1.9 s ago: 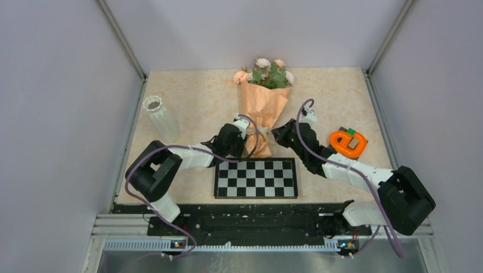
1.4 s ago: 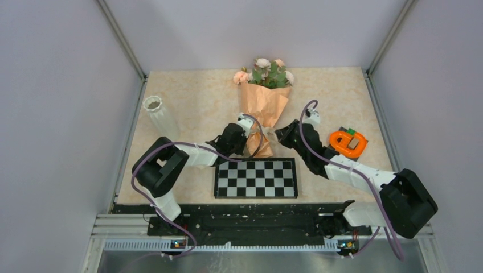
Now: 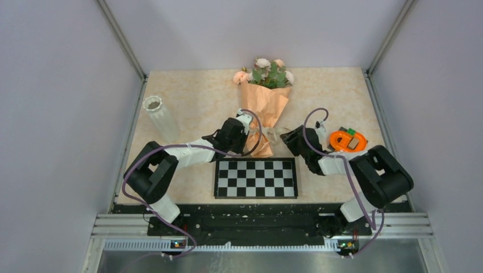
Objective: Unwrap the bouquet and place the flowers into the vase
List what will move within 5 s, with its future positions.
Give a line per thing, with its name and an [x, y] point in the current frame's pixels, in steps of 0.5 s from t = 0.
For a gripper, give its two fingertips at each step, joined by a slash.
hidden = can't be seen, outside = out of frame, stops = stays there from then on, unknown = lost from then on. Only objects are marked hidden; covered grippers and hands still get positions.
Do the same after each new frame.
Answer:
robot's left gripper: [244, 145]/[244, 145] [244, 146]/[244, 146] [244, 146]/[244, 146] [244, 145]/[244, 145] [243, 142]/[243, 142] [242, 143]/[242, 143] [241, 143]/[241, 143] [238, 143]/[238, 143] [236, 143]/[236, 143] [234, 142]/[234, 142] [229, 142]/[229, 142]
robot's right gripper: [282, 135]/[287, 141] [278, 129]/[280, 136] [274, 127]/[275, 135] [275, 129]/[275, 132] [279, 130]/[279, 130] [279, 130]/[279, 130] [281, 129]/[282, 130] [284, 128]/[285, 128] [287, 128]/[287, 129] [291, 130]/[291, 130] [295, 129]/[295, 129]

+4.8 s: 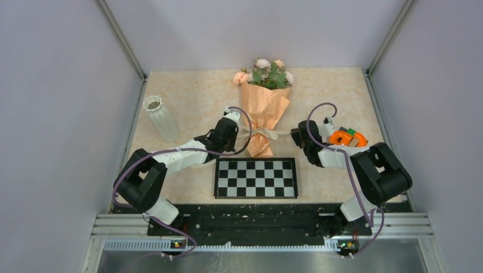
robot's left gripper: [230, 142]/[230, 142] [223, 141]/[223, 141] [217, 140]/[217, 140] [211, 139]/[211, 139] [210, 139]/[210, 139] [208, 140]/[208, 140] [206, 140]/[206, 140] [203, 140]/[203, 140] [201, 143]/[201, 143] [200, 145]/[200, 145] [196, 145]/[196, 145]
robot's right gripper: [293, 130]/[294, 130] [298, 128]/[298, 128] [305, 129]/[305, 129] [312, 127]/[312, 127] [320, 127]/[320, 127] [329, 128]/[329, 128] [340, 129]/[340, 129] [346, 131]/[346, 132] [350, 133]/[350, 133] [350, 135]/[351, 135] [353, 135]/[354, 136]

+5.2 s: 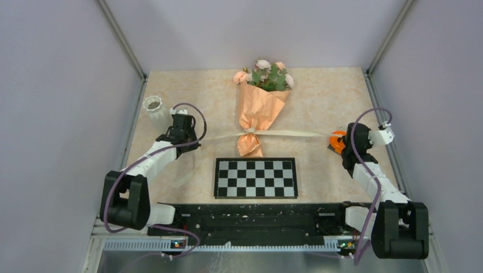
robot's left gripper: [195, 145]/[195, 145] [185, 144]/[185, 144] [181, 142]/[181, 142] [175, 139]/[175, 139] [172, 139]/[172, 139] [170, 139]/[170, 139] [164, 138]/[164, 138] [154, 142]/[159, 138] [148, 146]/[167, 132] [179, 142]/[200, 135] [207, 140]/[226, 136]
robot's right gripper: [354, 136]/[354, 136] [353, 136]/[354, 136] [355, 136]/[355, 137] [356, 136]/[356, 137] [359, 137]/[359, 137] [365, 133]/[365, 133] [369, 128]/[369, 128] [368, 130]/[372, 134] [356, 123]/[370, 136] [326, 120]/[340, 126] [279, 130]/[289, 130]

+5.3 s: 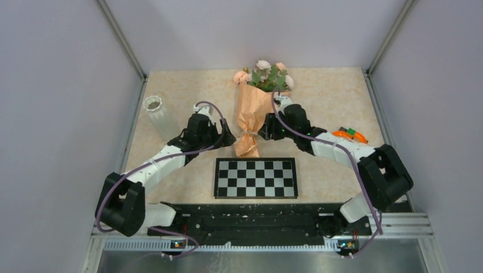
robot's left gripper: [217, 143]/[235, 139] [225, 145]/[237, 142] [230, 146]/[238, 144] [232, 146]/[238, 145] [234, 147]/[237, 146] stops
robot's right gripper: [258, 133]/[266, 131] [246, 131]/[252, 128] [244, 131]/[248, 129] [242, 133]/[246, 132] [242, 134]/[246, 132] [245, 132]/[245, 131] [247, 126]/[248, 126] [245, 131]/[247, 130] [245, 133]/[249, 132] [247, 132]/[248, 132] [253, 131]/[253, 131]

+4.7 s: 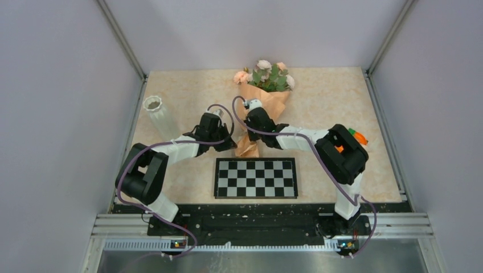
flower bouquet in peach paper: [261, 105] [268, 106] [274, 108] stops
robot's right gripper: [250, 132]/[250, 132] [253, 131]/[253, 131] [256, 133]/[256, 133] [255, 132]/[261, 130] [247, 133]/[252, 131] [250, 133]/[253, 132] [249, 133]/[251, 132] [250, 133]/[250, 133] [254, 131]/[254, 131] [259, 136]/[260, 136] [262, 140]/[263, 140]

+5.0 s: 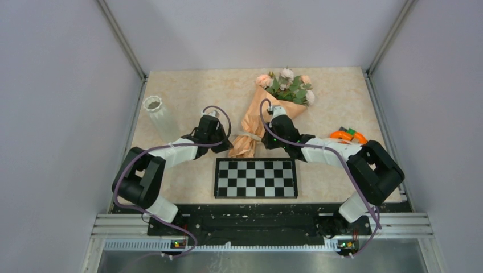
robot's left gripper: [232, 146]/[232, 146] [232, 147]/[232, 147] [232, 147]/[232, 147] [232, 147]/[232, 147] [232, 147]/[232, 147] [231, 147]/[231, 147] [228, 148]/[231, 147] [222, 143]/[232, 141] [222, 140]/[233, 137] [233, 125]/[243, 123] [238, 128]/[247, 126]
robot's right gripper: [263, 140]/[263, 140] [258, 133]/[264, 132] [255, 134]/[259, 133] [256, 134]/[257, 134] [257, 136]/[258, 136] [264, 145]/[264, 145] [264, 144]/[266, 144] [257, 134]/[262, 133] stops

